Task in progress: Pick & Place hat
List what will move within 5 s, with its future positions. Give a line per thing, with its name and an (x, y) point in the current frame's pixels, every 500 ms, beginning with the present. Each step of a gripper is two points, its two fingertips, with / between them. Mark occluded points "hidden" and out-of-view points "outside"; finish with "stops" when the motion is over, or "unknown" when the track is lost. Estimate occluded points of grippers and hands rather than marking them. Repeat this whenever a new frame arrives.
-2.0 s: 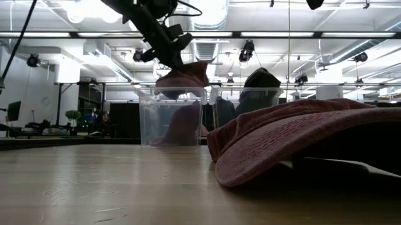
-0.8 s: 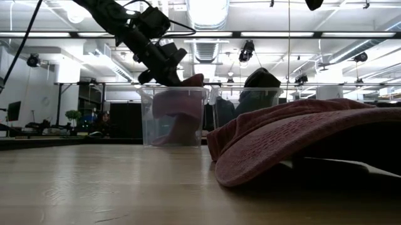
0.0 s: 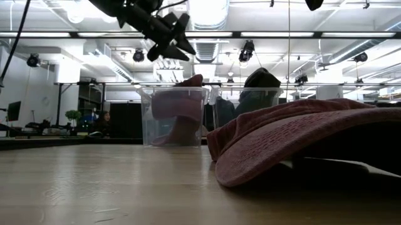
red visor hat: (178, 101) (176, 117) (175, 110) stops
robot's left gripper: (188, 59)/(194, 54) (173, 116)/(181, 115) (177, 81)/(184, 79) (173, 42)/(179, 36) (181, 12)/(186, 2) outside (220, 20)/(226, 1) (230, 60)/(241, 41) (231, 68)/(244, 49) (234, 61)/(250, 38) (229, 66)/(255, 28)

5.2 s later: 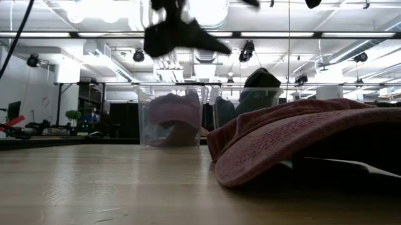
red visor hat: (306, 139) (306, 139) (306, 139) (306, 139) (303, 137) (291, 130) (278, 123) (234, 88) (181, 43) (184, 45) (187, 45)
robot's left gripper: (229, 48)/(255, 5) (219, 53)/(247, 27) (215, 114)/(245, 105) (216, 136)/(248, 129) (222, 157)/(254, 155) (224, 159)/(250, 158) (235, 151)/(236, 151) (213, 43)/(213, 43) outside (184, 6)/(184, 6) (183, 15)/(183, 15)

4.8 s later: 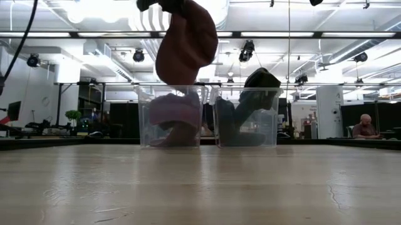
red visor hat: (186, 46) (188, 44) (186, 51) (181, 71) (178, 85) (177, 87) (176, 87) (176, 93) (175, 99) (175, 103) (177, 106)
robot's left gripper: (185, 17)/(185, 17) (186, 12)/(186, 12) (180, 23)/(180, 23) (178, 52)/(178, 52) (169, 75)/(169, 75) (168, 74)/(170, 74) (167, 74)/(171, 74) (163, 70)/(173, 70) (165, 53)/(175, 52) (178, 81)/(188, 80) (184, 108)/(194, 107)

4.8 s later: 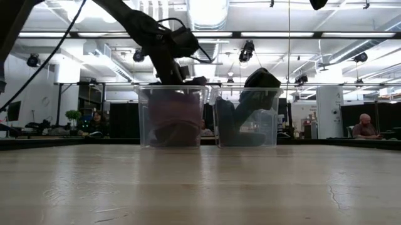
robot's left gripper: (180, 119)/(190, 118) (180, 74)/(190, 71) (169, 34)/(177, 28) (142, 25)/(150, 19) (121, 21)/(128, 13) (116, 26)/(121, 16) (113, 31)/(118, 21) stops
robot's right gripper: outside outside outside (280, 3)/(285, 9) (277, 22)/(285, 29) (265, 51)/(274, 56) (252, 75)/(261, 78) (230, 91)/(240, 94) (233, 111)/(243, 114) (229, 95)/(238, 99) (225, 85)/(233, 89)

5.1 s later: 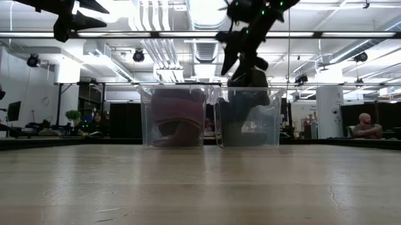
dark green visor hat: (249, 95) (257, 99) (253, 101) (247, 98) (243, 95) (244, 95) (257, 99) stops
robot's left gripper: (113, 31)/(118, 21) (113, 31)/(118, 21) (113, 31)/(118, 21) (113, 31)/(118, 21) (114, 30)/(118, 20) (114, 30)/(118, 20) (114, 30)/(118, 20) (113, 33)/(118, 24) (112, 38)/(117, 28) (118, 24)/(115, 12) (110, 57)/(105, 45)
robot's right gripper: (222, 76)/(231, 81) (252, 72)/(261, 74) (241, 95)/(249, 96) (225, 98)/(233, 100) (217, 80)/(225, 83) (223, 56)/(230, 60) (240, 65)/(247, 66) (272, 44)/(278, 46) (292, 32)/(296, 41) (297, 32)/(294, 45) (299, 39)/(294, 52)

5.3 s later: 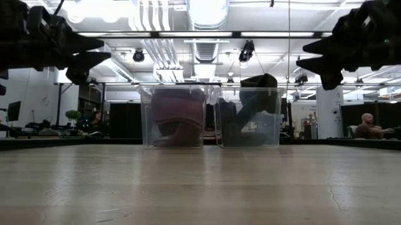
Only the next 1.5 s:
robot's left gripper: (109, 62)/(105, 52) (108, 73)/(103, 64) stops
robot's right gripper: (303, 48)/(297, 61) (317, 32)/(305, 48) (325, 33)/(313, 48) (325, 41)/(313, 55)

